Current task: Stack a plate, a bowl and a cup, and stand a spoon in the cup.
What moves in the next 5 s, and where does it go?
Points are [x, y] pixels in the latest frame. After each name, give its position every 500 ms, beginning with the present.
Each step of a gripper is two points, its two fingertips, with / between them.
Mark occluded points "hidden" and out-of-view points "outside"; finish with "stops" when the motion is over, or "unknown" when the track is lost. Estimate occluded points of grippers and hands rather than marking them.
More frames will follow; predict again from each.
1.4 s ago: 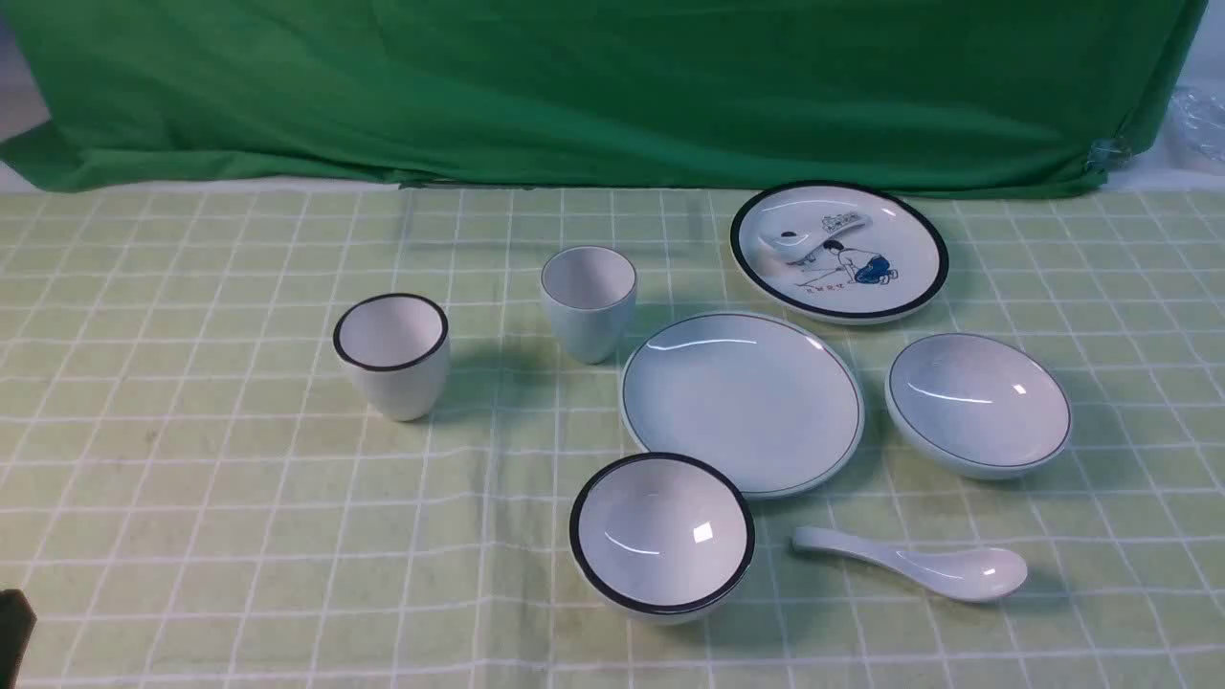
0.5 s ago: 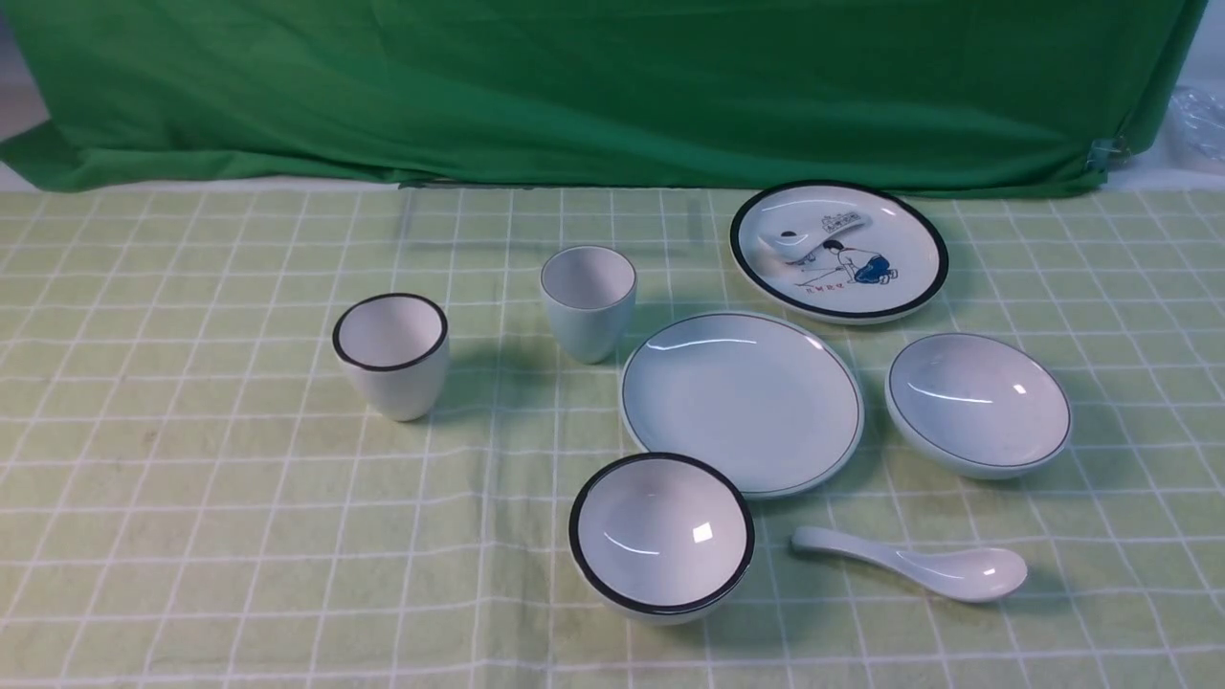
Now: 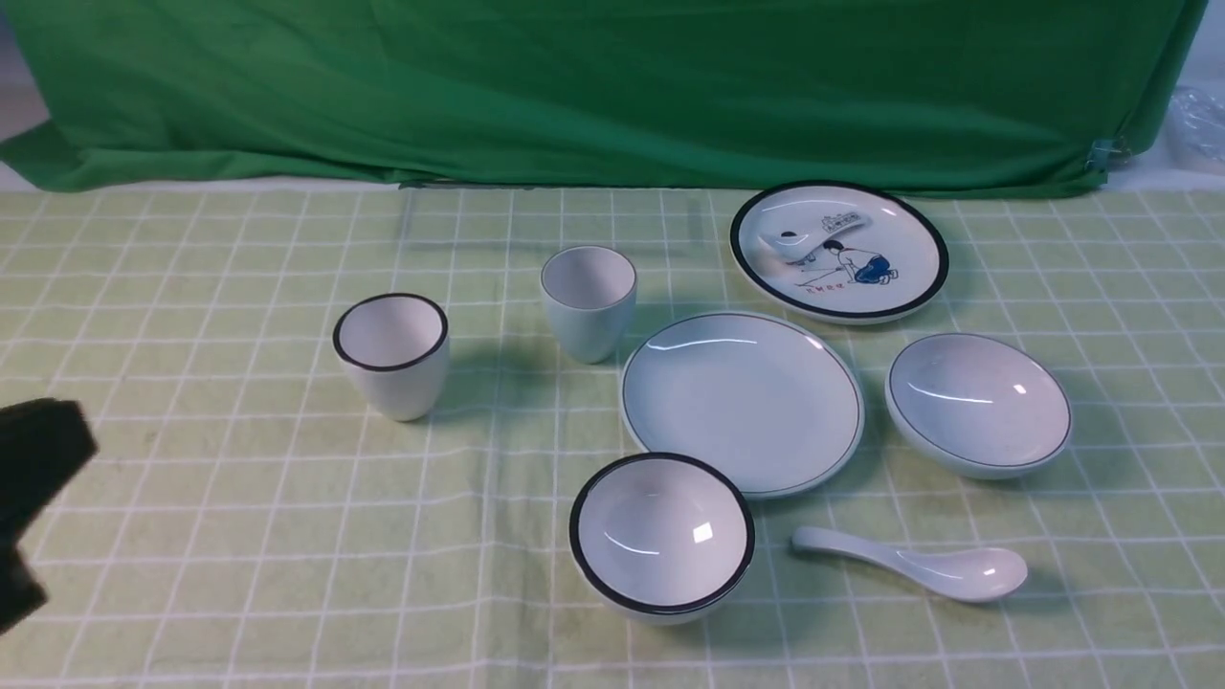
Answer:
pale blue shallow bowl: [978, 406] [978, 406] [978, 406] [978, 406] [939, 374] [900, 342] [826, 342] [747, 377] [743, 389] stops
robot's left gripper: [80, 423]/[82, 423] [429, 469]/[430, 470] [438, 431]/[439, 432] [401, 429]/[402, 430] [366, 404]/[367, 405] [365, 404]/[367, 405] [365, 397]/[366, 399] [364, 390]/[365, 392] [364, 393]/[365, 394] [475, 322]/[477, 323] [586, 266]/[600, 283]
robot's right gripper: outside outside outside [990, 416]/[1026, 399] [915, 481]/[953, 450] [938, 433]/[947, 425] [713, 386]/[720, 377] [702, 422]/[708, 413] [687, 454]/[727, 411] [841, 380]/[855, 367] [1098, 592]/[1105, 585]

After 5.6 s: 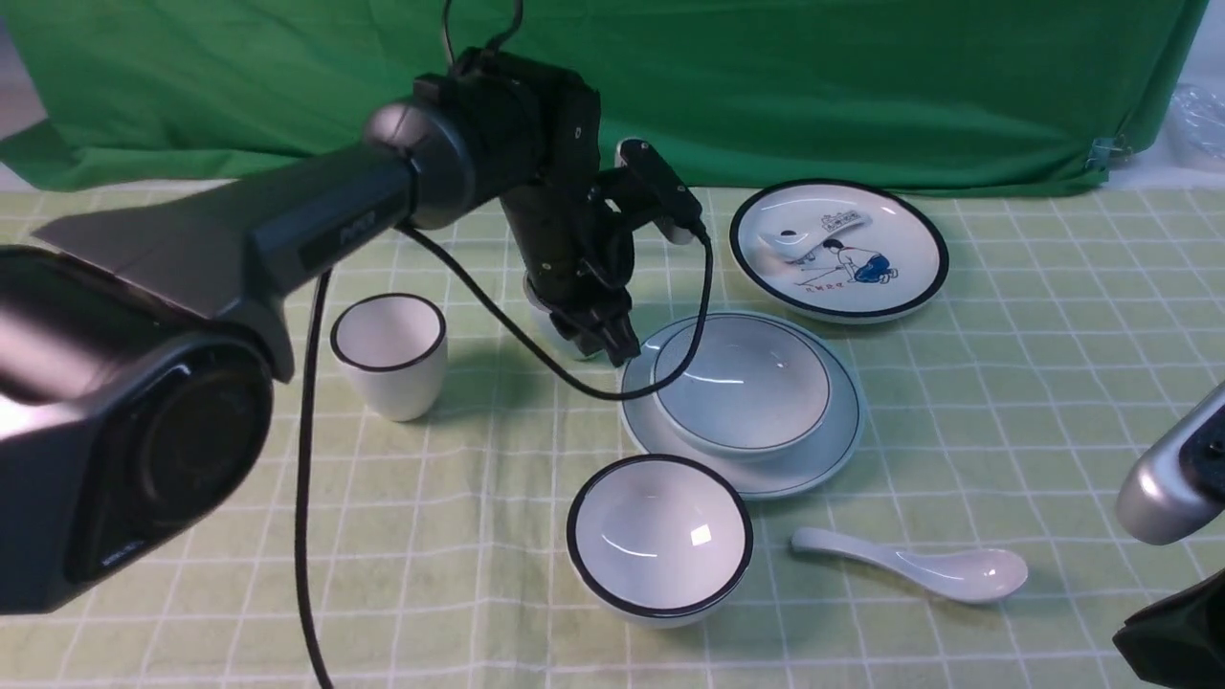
pale blue cup: [578, 302] [653, 258] [741, 362] stops
plain white ceramic spoon: [913, 565] [913, 565] [913, 565] [913, 565] [913, 565] [913, 565] [913, 565] [944, 567] [875, 441] [752, 251] [747, 287]
robot's left gripper: [595, 325]/[605, 341] [702, 298]/[705, 303] [750, 398]/[752, 403] [756, 405]/[757, 410] [764, 348]/[780, 396] [711, 142]/[719, 151] [381, 383]/[382, 384] [351, 400]/[352, 400] [361, 378]/[361, 379] stops
robot's right gripper: [1138, 648]/[1149, 636] [1137, 651]/[1151, 636] [1143, 653]/[1160, 635] [1142, 655]/[1161, 634] [1108, 640]/[1173, 576] [943, 614]/[980, 553] [835, 568]/[859, 519] [851, 557]/[861, 539] [817, 266]/[840, 257] [723, 201]/[746, 193] [704, 252]/[739, 241]

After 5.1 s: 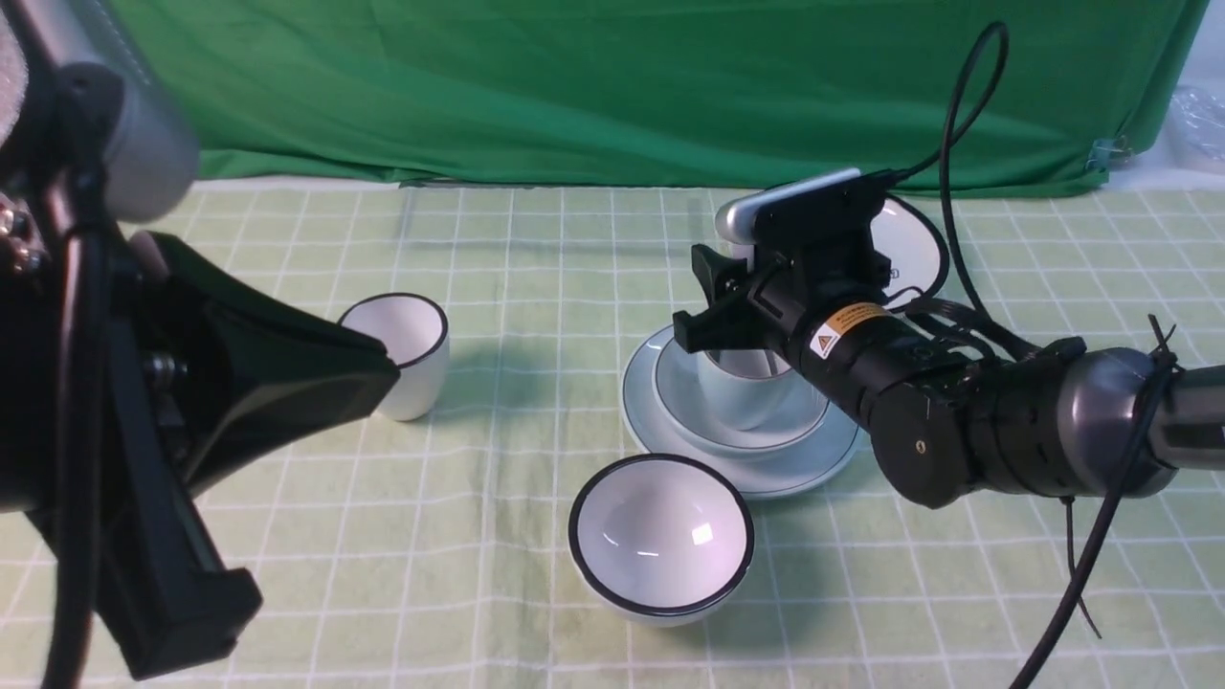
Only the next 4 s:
robot's left gripper: [365, 372]/[366, 372] [261, 351]/[262, 352] [258, 593]/[258, 593] outside outside outside [277, 656]/[278, 656] [5, 597]/[6, 597] [6, 598]/[7, 598]
robot's right gripper: [699, 255]/[744, 241] [777, 218]/[838, 191] [1030, 547]/[1054, 531] [1169, 495]/[1178, 490] outside outside outside stops

